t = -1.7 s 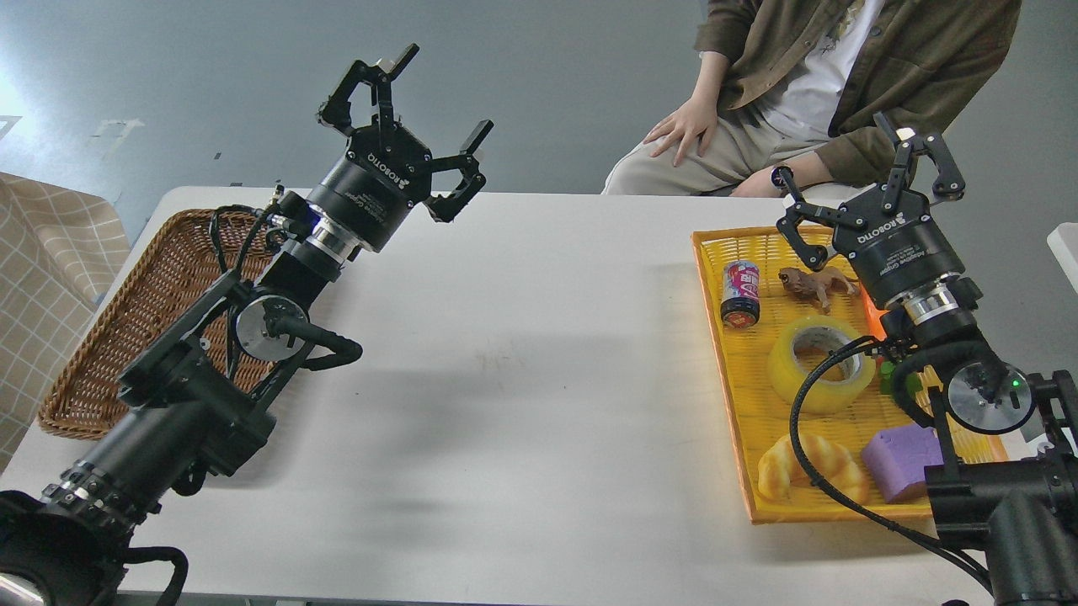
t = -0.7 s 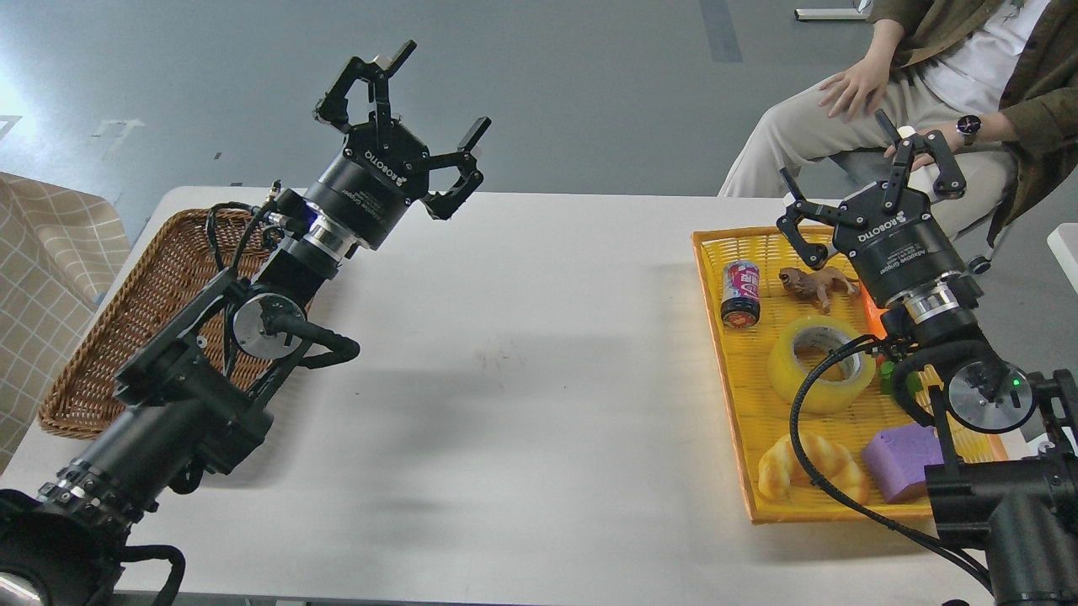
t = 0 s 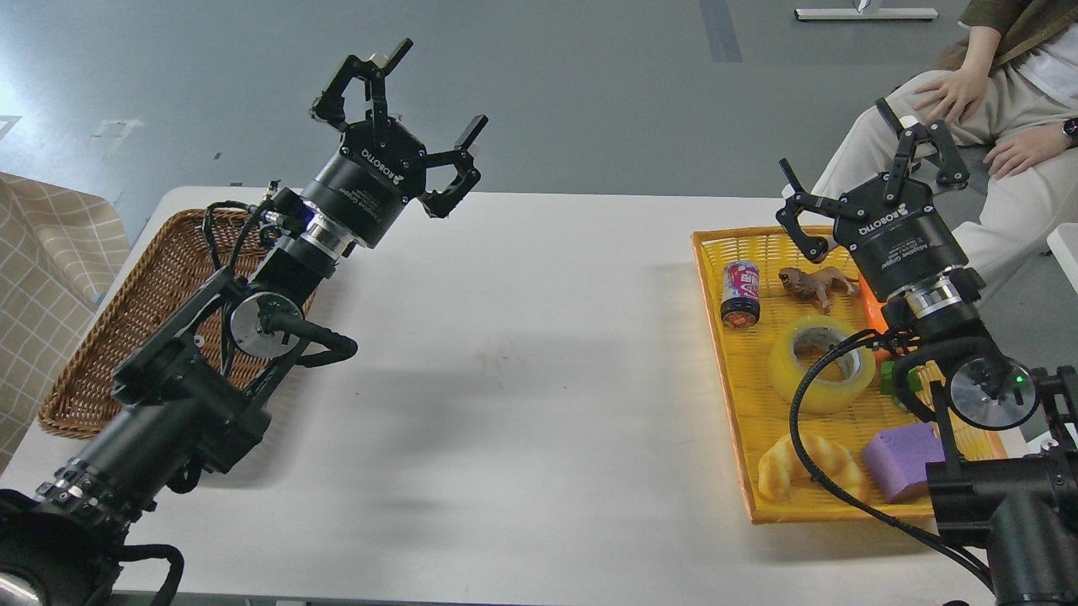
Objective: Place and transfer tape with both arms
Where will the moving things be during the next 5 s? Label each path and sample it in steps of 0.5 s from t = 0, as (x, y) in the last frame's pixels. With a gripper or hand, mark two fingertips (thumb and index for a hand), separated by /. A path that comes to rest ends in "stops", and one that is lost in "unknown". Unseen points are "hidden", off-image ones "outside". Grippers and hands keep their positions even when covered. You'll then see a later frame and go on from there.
hand on the left: (965, 121)/(943, 128) (985, 120)/(964, 127) (1006, 120)/(985, 126) (1018, 123)/(998, 131) (1024, 138)/(1003, 143) (1030, 152)/(1009, 156) (1035, 154)/(1013, 159) stops
robot's right gripper: (878, 104)/(789, 158) (879, 103)/(790, 157) (877, 105)/(788, 158) (880, 123)/(810, 194) (851, 148)/(834, 224) (932, 150)/(958, 209) (901, 220)/(963, 246) (857, 268)/(921, 283) (836, 301)/(902, 295) (833, 331)/(894, 324) (823, 341)/(873, 335)

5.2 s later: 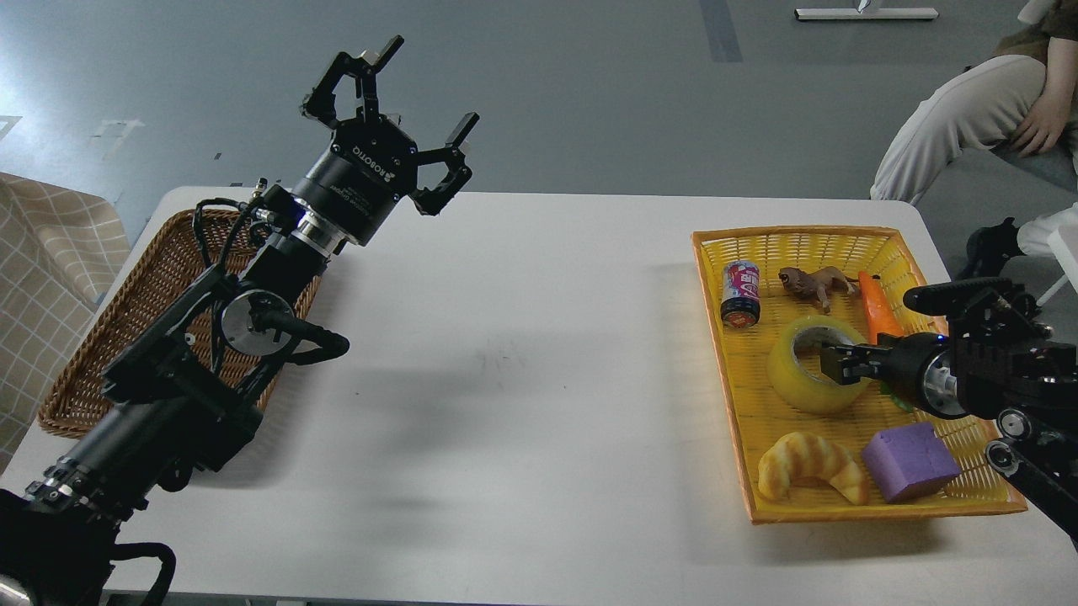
yellow tape roll: (822, 364) (822, 364) (756, 319) (689, 275) (612, 257) (530, 298) (547, 313) (541, 333) (532, 348) (538, 358) (543, 367)
robot's right gripper: (825, 347)/(872, 341) (854, 358)/(854, 358) (844, 313)/(844, 313) (794, 205)/(794, 205) (647, 237)/(647, 237) (557, 280)/(557, 280) (590, 301)/(590, 301) (566, 315)/(566, 315) (560, 329)/(560, 329) (564, 340)/(564, 340) (564, 346)/(572, 342)

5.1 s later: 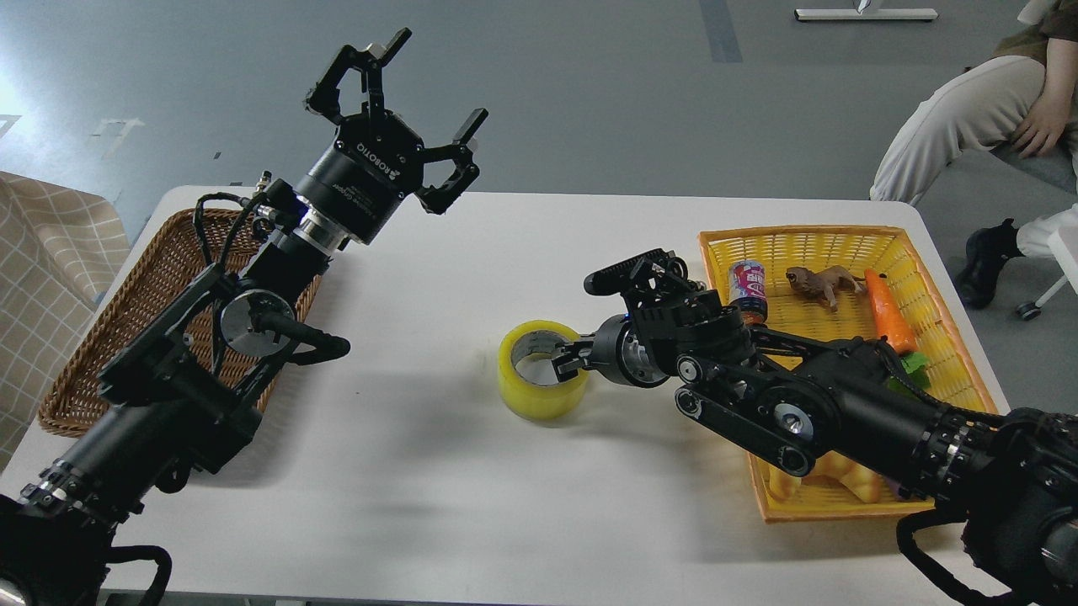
robot's left gripper: (405, 35)/(476, 107) (405, 36)/(476, 108) (415, 45)/(483, 117) (404, 37)/(472, 109) (392, 43)/(459, 115) (377, 59)/(442, 130) (416, 53)/(453, 132) (504, 223)/(452, 218) (522, 321)/(471, 281) (564, 343)/(514, 305) (546, 338)/(495, 305)
robot's right gripper: (548, 356)/(593, 337) (537, 352)/(596, 331) (549, 258)/(612, 236) (642, 150)/(696, 170) outside/(827, 33) outside/(905, 29) (955, 3)/(848, 79) (921, 47)/(826, 119) (923, 112)/(837, 176) (917, 145)/(834, 205) (922, 156)/(840, 215)

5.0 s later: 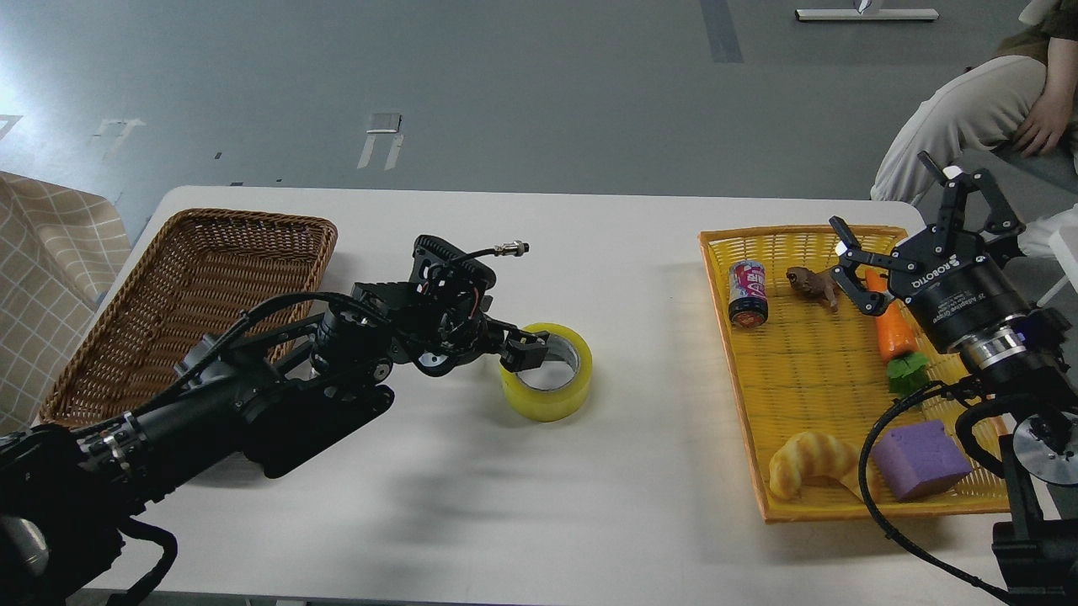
yellow tape roll: (546, 370) (545, 370) (541, 358) (529, 279) (421, 200) (278, 201) (212, 259) (190, 320) (191, 330) stops
robot's left gripper: (546, 336)/(495, 303) (526, 334)/(523, 333) (518, 340)/(518, 340) (521, 231)/(521, 231) (411, 167)/(411, 167) (247, 164)/(247, 164) (165, 254)/(165, 254) (157, 311)/(157, 311) (164, 304)/(154, 304) (178, 312)/(144, 314) (191, 290)/(125, 307)
robot's right gripper: (922, 156)/(840, 215) (924, 157)/(842, 215) (932, 152)/(848, 210) (955, 137)/(865, 194) (955, 138)/(865, 195) (944, 142)/(855, 198) (931, 150)/(843, 204) stops

